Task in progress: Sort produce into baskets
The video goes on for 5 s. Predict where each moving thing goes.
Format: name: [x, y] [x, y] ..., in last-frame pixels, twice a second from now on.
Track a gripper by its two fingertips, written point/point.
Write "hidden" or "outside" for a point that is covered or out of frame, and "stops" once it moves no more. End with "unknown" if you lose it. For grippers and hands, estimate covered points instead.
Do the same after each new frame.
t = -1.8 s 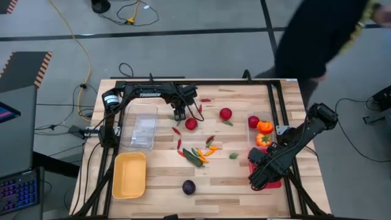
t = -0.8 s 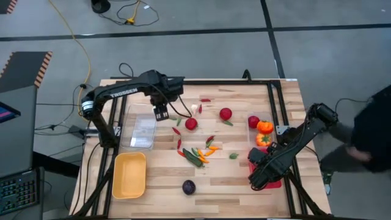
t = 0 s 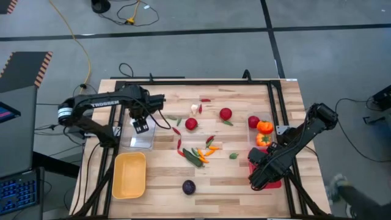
white garlic bulb: [135, 122] hidden [150, 120] stops
red tomato with green stem: [191, 124] [191, 124] [191, 124] [191, 124] [191, 124] [191, 124] [191, 124] [191, 124] [188, 123] [185, 123] [180, 119]
robot's left gripper: [137, 115]/[139, 124] [136, 115]/[139, 125] [140, 115]/[143, 125] [164, 107]/[167, 117] [182, 96]/[185, 106] [192, 93]/[196, 102] [194, 102]/[198, 110] [194, 104]/[198, 112] [196, 105]/[197, 108] [185, 100]/[187, 104] [160, 110]/[161, 115]
robot's right gripper: [260, 167]/[269, 153] [258, 165]/[267, 151] [255, 161]/[264, 148] [250, 158]/[259, 145] [247, 155]/[257, 142] [244, 154]/[253, 140] [242, 154]/[251, 140] [241, 154]/[250, 141] [241, 154]/[250, 141] [241, 154]/[250, 141] [231, 150]/[239, 136]

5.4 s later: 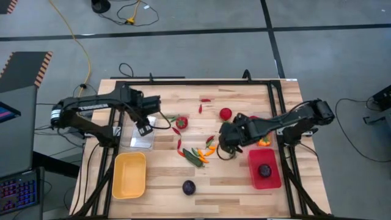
round red fruit: [225, 114] hidden hidden hidden hidden hidden [225, 113] [225, 112] [235, 125] hidden hidden
robot's left gripper: [143, 119]/[145, 124] [135, 125]/[137, 131] [136, 123]/[139, 132] [140, 122]/[143, 130] [138, 117]/[142, 125] [139, 116]/[143, 124] [139, 116]/[143, 124] [139, 115]/[144, 124] stops
robot's right gripper: [225, 137]/[232, 123] [222, 121]/[229, 108] [223, 114]/[228, 100] [221, 110]/[227, 97] [221, 112]/[227, 99] [224, 114]/[230, 102] [225, 121]/[229, 111] [224, 120]/[228, 111] [234, 131]/[240, 122] [251, 141]/[260, 132] [256, 142]/[266, 134]

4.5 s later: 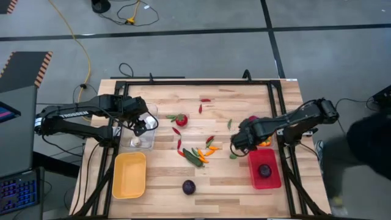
dark green cucumber: [192, 158] [192, 158] [192, 158] [192, 158] [192, 158] [192, 158] [192, 158] [193, 157] [193, 155] [194, 154] [182, 156]
robot's left gripper: [142, 114]/[146, 123] [142, 114]/[146, 123] [142, 114]/[146, 123] [143, 114]/[148, 123] [154, 111]/[157, 120] [169, 116]/[170, 126] [183, 138]/[181, 148] [188, 147]/[185, 157] [189, 150]/[187, 158] [188, 153]/[188, 155] [180, 152]/[179, 155]
robot's right gripper: [251, 141]/[260, 132] [256, 142]/[266, 134] [255, 143]/[265, 134] [254, 142]/[265, 132] [254, 141]/[265, 130] [247, 139]/[259, 128] [233, 145]/[241, 131] [220, 148]/[225, 133] stops

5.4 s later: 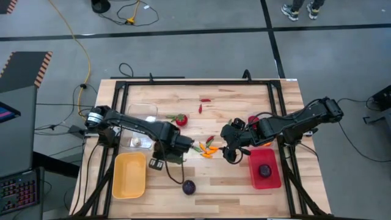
dark green cucumber: [170, 158] hidden hidden hidden [132, 174] [133, 177] stops
robot's left gripper: [161, 154]/[160, 157] [148, 164]/[147, 167] [126, 161]/[126, 165] [117, 161]/[117, 165] [115, 159]/[115, 166] [120, 161]/[121, 168] [122, 160]/[123, 167] [127, 161]/[128, 168] [138, 156]/[139, 163] [160, 150]/[160, 158] [178, 143]/[179, 151]
robot's right gripper: [219, 148]/[224, 134] [219, 148]/[224, 134] [219, 148]/[224, 134] [219, 146]/[224, 132] [223, 146]/[228, 132] [228, 155]/[231, 142] [232, 160]/[234, 148] [234, 159]/[235, 149] [233, 158]/[234, 153] [223, 157]/[223, 153] [193, 147]/[193, 143]

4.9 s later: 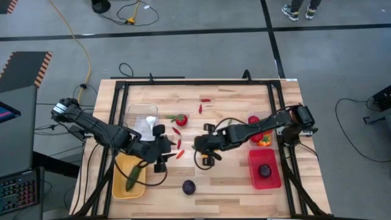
small oval green vegetable: [194, 147] [186, 144] [178, 142] [177, 142] [177, 142] [179, 144] hidden hidden hidden hidden [139, 185]
robot's left gripper: [177, 145]/[177, 153] [179, 139]/[180, 147] [179, 138]/[180, 146] [179, 141]/[180, 144] [179, 141]/[180, 143] [178, 144]/[178, 146] [143, 166]/[143, 168] [133, 164]/[134, 168] [138, 157]/[139, 162] [139, 156]/[141, 161] [141, 154]/[142, 159]
robot's right gripper: [199, 148]/[200, 144] [181, 145]/[182, 140] [179, 144]/[179, 140] [178, 144]/[178, 140] [178, 144]/[178, 140] [182, 147]/[182, 137] [198, 144]/[199, 135] [208, 141]/[210, 132] [213, 137]/[213, 129] [212, 139]/[212, 130] [214, 140]/[213, 133]

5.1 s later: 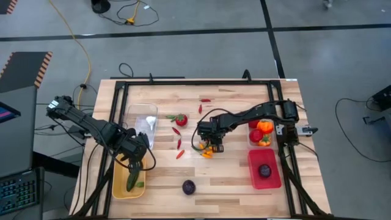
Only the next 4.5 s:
green pea pod: hidden hidden hidden hidden hidden hidden [173, 134] [173, 134] [167, 139] [158, 148]
robot's left gripper: [142, 153]/[143, 158] [149, 148]/[150, 154] [152, 147]/[153, 153] [159, 144]/[160, 150] [161, 137]/[163, 145] [165, 134]/[167, 143] [167, 130]/[170, 138] [168, 133]/[169, 135] [169, 133]/[169, 135] [160, 146]/[161, 147]
robot's right gripper: [214, 139]/[213, 134] [213, 138]/[213, 138] [208, 136]/[208, 136] [198, 134]/[198, 133] [185, 133]/[185, 133] [178, 132]/[178, 131] [177, 133]/[177, 133] [177, 133]/[177, 133] [176, 134]/[176, 132] [179, 136]/[179, 130]

